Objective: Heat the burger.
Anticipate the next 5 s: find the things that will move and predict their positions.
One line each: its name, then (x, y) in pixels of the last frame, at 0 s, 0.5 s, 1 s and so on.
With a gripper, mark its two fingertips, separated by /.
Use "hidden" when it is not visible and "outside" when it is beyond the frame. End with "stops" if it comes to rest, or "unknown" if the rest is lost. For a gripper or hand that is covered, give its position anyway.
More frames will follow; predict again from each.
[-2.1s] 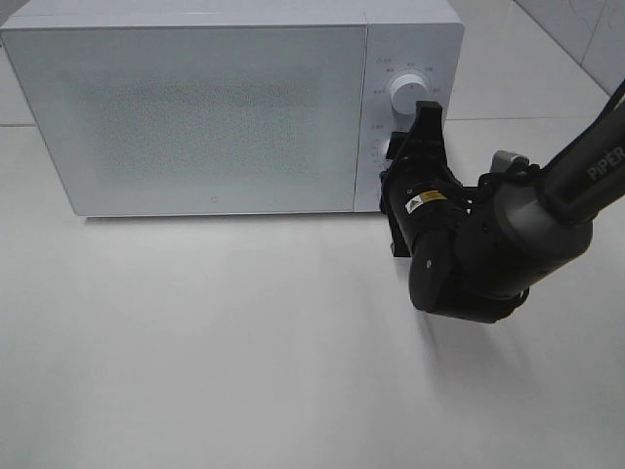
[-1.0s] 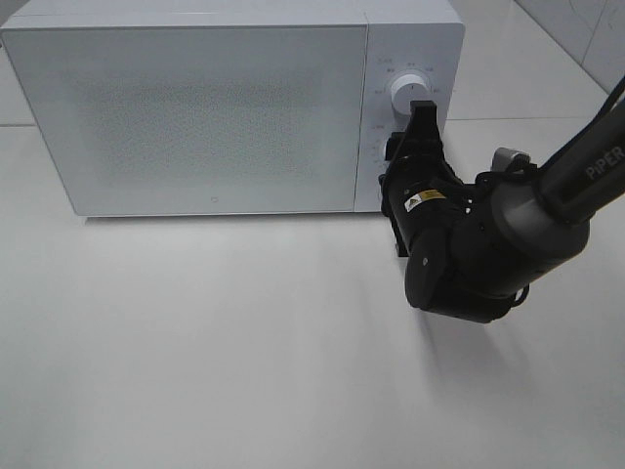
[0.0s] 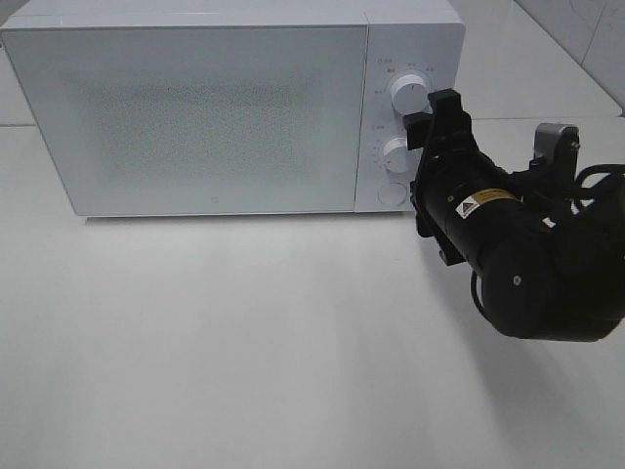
black gripper: (415, 123)/(426, 223) (377, 143)/(369, 174) (416, 206)/(432, 221) (455, 269)/(494, 268) (494, 332)/(557, 315) outside outside outside outside outside outside

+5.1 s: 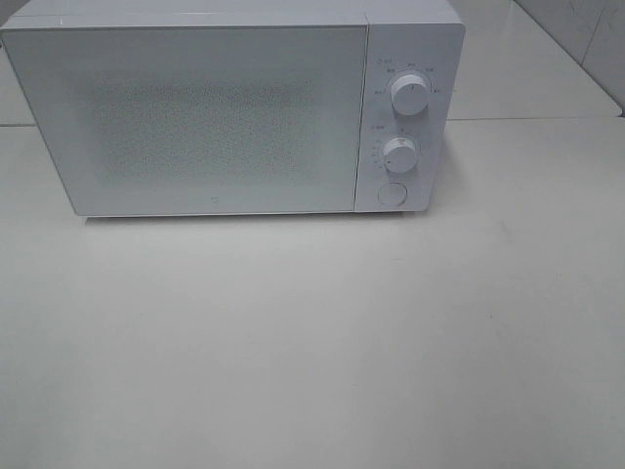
black gripper: outside outside outside (578, 111)/(586, 94) (553, 160)/(559, 116) (531, 192)/(549, 149) (462, 227)/(484, 183) (422, 233)/(447, 189) (415, 216)/(442, 185) (446, 222)/(448, 196) (453, 228)/(449, 204)

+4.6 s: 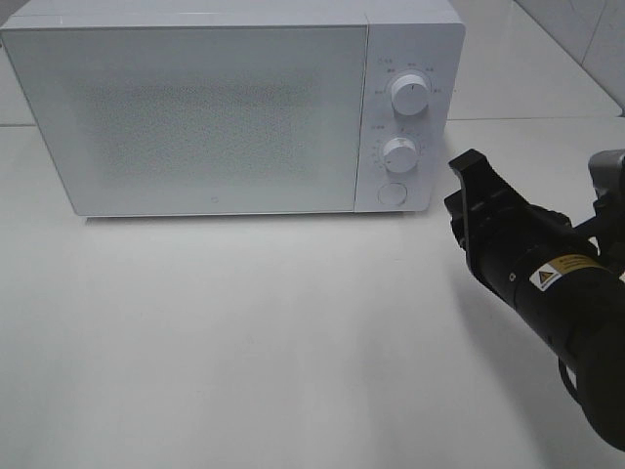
white microwave door: (195, 121) (195, 121) (195, 121) (195, 121) (195, 121) (195, 121) (195, 121) (195, 121) (195, 121) (189, 138) (170, 170)
black gripper: (454, 225)/(450, 199) (453, 229)/(448, 205) (418, 232)/(415, 211) (390, 235)/(387, 218) (394, 215)/(394, 198) (395, 205)/(394, 191) (390, 201)/(389, 187) stops

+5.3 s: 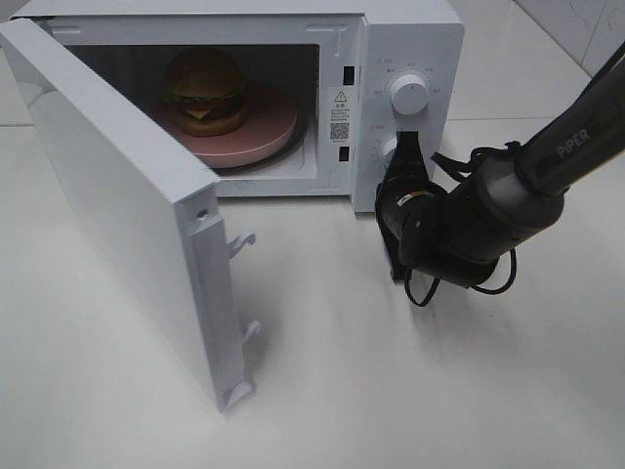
white microwave door: (133, 200) (97, 223) (78, 234) stops
black gripper: (387, 198)/(386, 187) (386, 209)/(386, 194) (385, 219)/(384, 205) (383, 228)/(378, 197) (385, 260)/(381, 231) (380, 280)/(385, 264) (383, 264)/(399, 255) (387, 242)/(406, 232) (342, 218)/(358, 208) (284, 205)/(294, 193) (244, 200)/(251, 185)

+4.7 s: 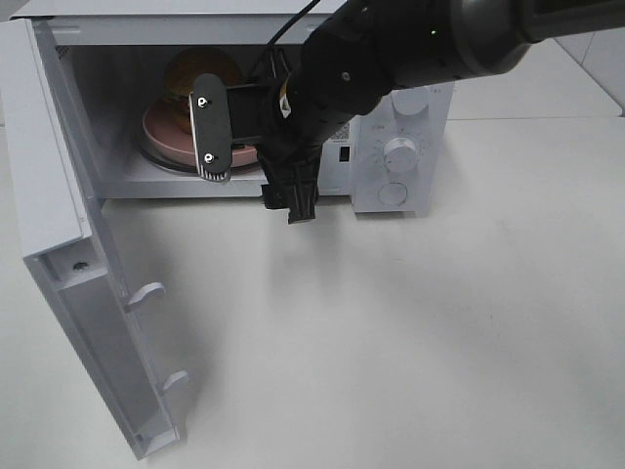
burger: (205, 92) (205, 92) (205, 92) (219, 91) (222, 97) (217, 110) (216, 119) (238, 130) (289, 136) (361, 153) (496, 156)
pink plate: (221, 125) (221, 125) (221, 125) (232, 125) (234, 132) (232, 146) (230, 156) (253, 172) (302, 185) (376, 208) (509, 215)
black gripper: (267, 202)/(273, 190) (232, 198)/(240, 183) (240, 183)/(246, 156) (247, 173)/(251, 151) (253, 175)/(257, 153) (264, 186)/(267, 157) (279, 187)/(282, 149) (314, 195)/(316, 150) (381, 204)/(382, 160) (471, 222)/(475, 177) (553, 227)/(557, 181)

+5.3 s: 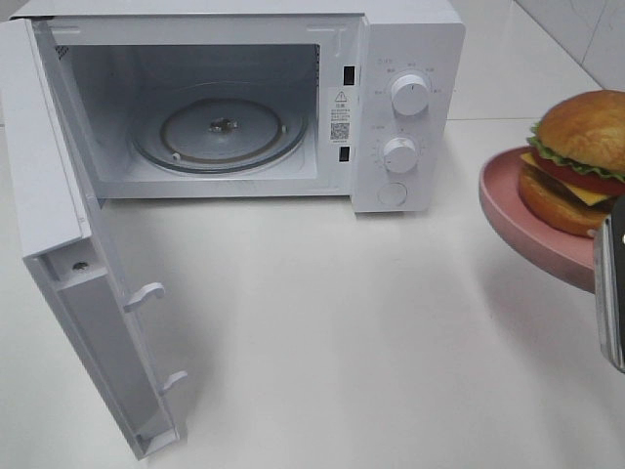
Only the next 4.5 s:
pink plate: (598, 223) hidden hidden hidden hidden (621, 381) (617, 342) stops
black gripper: outside outside outside (610, 376)/(621, 347) (597, 384)/(614, 355) (575, 378)/(600, 356) (537, 326)/(570, 327) outside outside outside

